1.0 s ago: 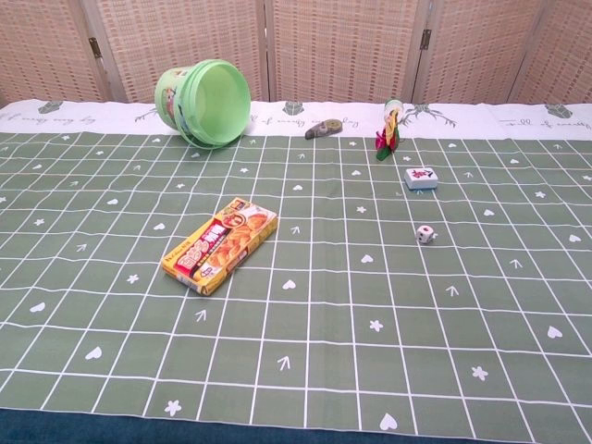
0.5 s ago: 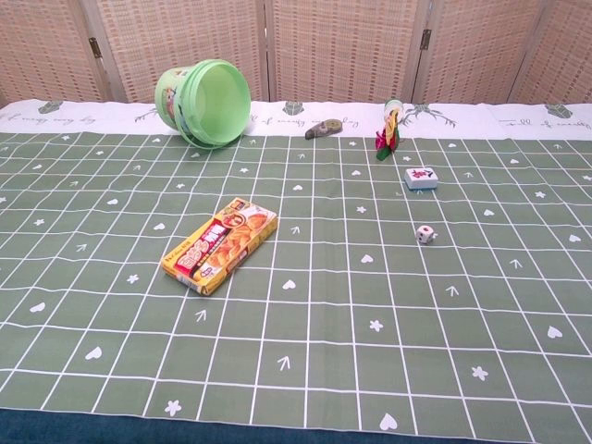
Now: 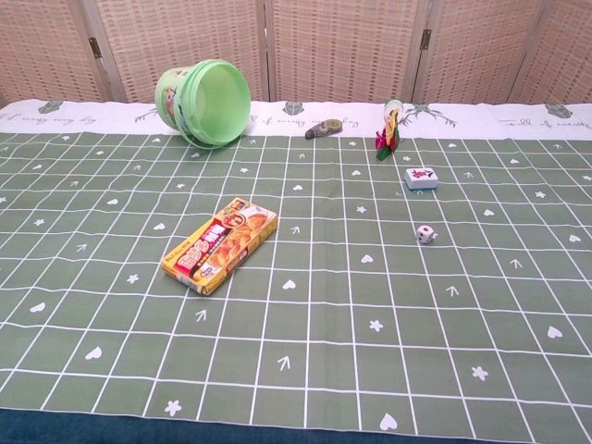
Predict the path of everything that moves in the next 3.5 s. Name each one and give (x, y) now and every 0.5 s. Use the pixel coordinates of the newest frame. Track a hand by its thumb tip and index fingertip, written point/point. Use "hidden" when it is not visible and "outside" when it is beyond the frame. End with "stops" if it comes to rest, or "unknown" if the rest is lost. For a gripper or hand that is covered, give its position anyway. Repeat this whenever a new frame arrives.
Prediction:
small white die: (425, 234) (425, 234) (425, 234) (425, 234) (425, 234) (425, 221) (401, 179) (334, 184)
robot hand: outside (500, 211)/(475, 181) (454, 229)/(435, 205) (434, 239)/(415, 217) (426, 241)/(418, 227) (425, 229)/(420, 213) (421, 176)/(414, 144) (431, 135)/(411, 48)

